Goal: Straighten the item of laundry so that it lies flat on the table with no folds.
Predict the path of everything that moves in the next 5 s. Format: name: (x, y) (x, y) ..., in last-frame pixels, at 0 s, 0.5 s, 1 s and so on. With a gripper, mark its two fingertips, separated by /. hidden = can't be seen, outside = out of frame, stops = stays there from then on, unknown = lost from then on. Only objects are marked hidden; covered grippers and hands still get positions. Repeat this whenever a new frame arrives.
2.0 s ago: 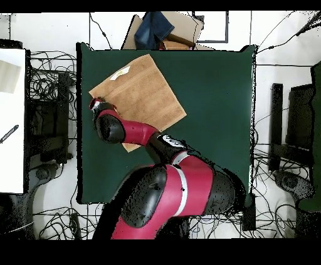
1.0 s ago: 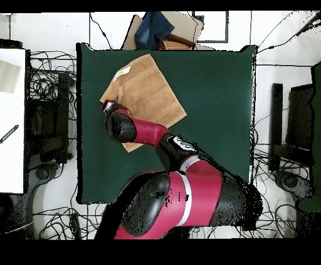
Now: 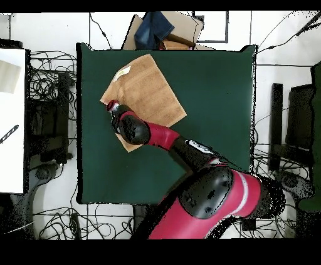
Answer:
tan towel with white label: (142, 104) (142, 104) (142, 104) (142, 104) (141, 104) (140, 104) (137, 105) stops
robot gripper: (113, 101)/(111, 103) (115, 100)/(113, 101) (115, 101)/(113, 102) (114, 101)/(113, 102) (113, 101)/(111, 102) (108, 102)/(106, 103) (99, 106)/(97, 107) (94, 107)/(92, 108) (95, 109)/(90, 113) (91, 117)/(86, 122) (87, 123)/(83, 129)

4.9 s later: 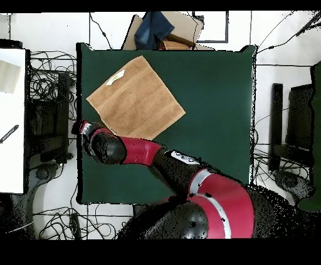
robot gripper: (86, 123)/(83, 128) (89, 125)/(85, 131) (111, 126)/(107, 132) (131, 129)/(126, 134) (139, 132)/(134, 137) (132, 134)/(127, 140) (136, 133)/(131, 139) (137, 132)/(132, 137) (128, 131)/(123, 137) (130, 132)/(126, 137) (125, 130)/(122, 136)

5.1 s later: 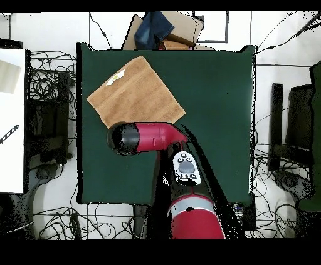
robot gripper: (124, 130)/(121, 136) (123, 125)/(122, 131) (120, 120)/(120, 127) (124, 124)/(125, 130) (128, 125)/(129, 131) (131, 127)/(131, 130) (131, 126)/(132, 128) stops

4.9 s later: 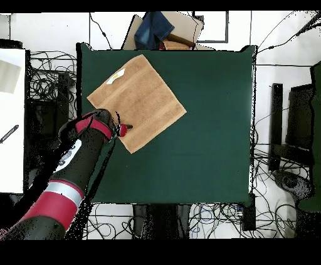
robot gripper: (132, 126)/(132, 127) (132, 126)/(132, 127) (133, 125)/(133, 127) (134, 123)/(134, 126) (135, 119)/(136, 121) (126, 119)/(127, 122) (115, 121)/(116, 124) (113, 121)/(113, 123) (124, 116)/(122, 118) (121, 116)/(119, 118) (121, 114)/(119, 116)

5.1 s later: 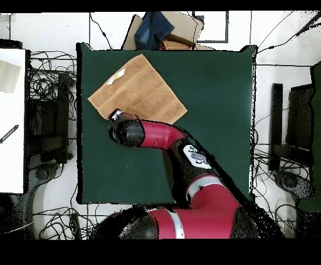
robot gripper: (121, 113)/(119, 115) (121, 110)/(119, 112) (120, 113)/(118, 115) (126, 122)/(124, 124) (122, 132)/(120, 134) (118, 136)/(117, 139) (120, 133)/(118, 135) (118, 131)/(118, 134) (118, 130)/(118, 132) (122, 135)/(124, 137) (126, 135)/(128, 138)

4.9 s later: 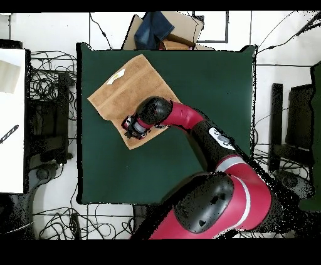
robot gripper: (125, 135)/(128, 138) (127, 135)/(131, 138) (127, 139)/(131, 142) (128, 136)/(131, 139) (127, 136)/(131, 138) (127, 137)/(131, 139) (128, 137)/(132, 139) (128, 136)/(131, 138) (127, 134)/(130, 137) (129, 137)/(131, 138) (138, 149)/(140, 150)

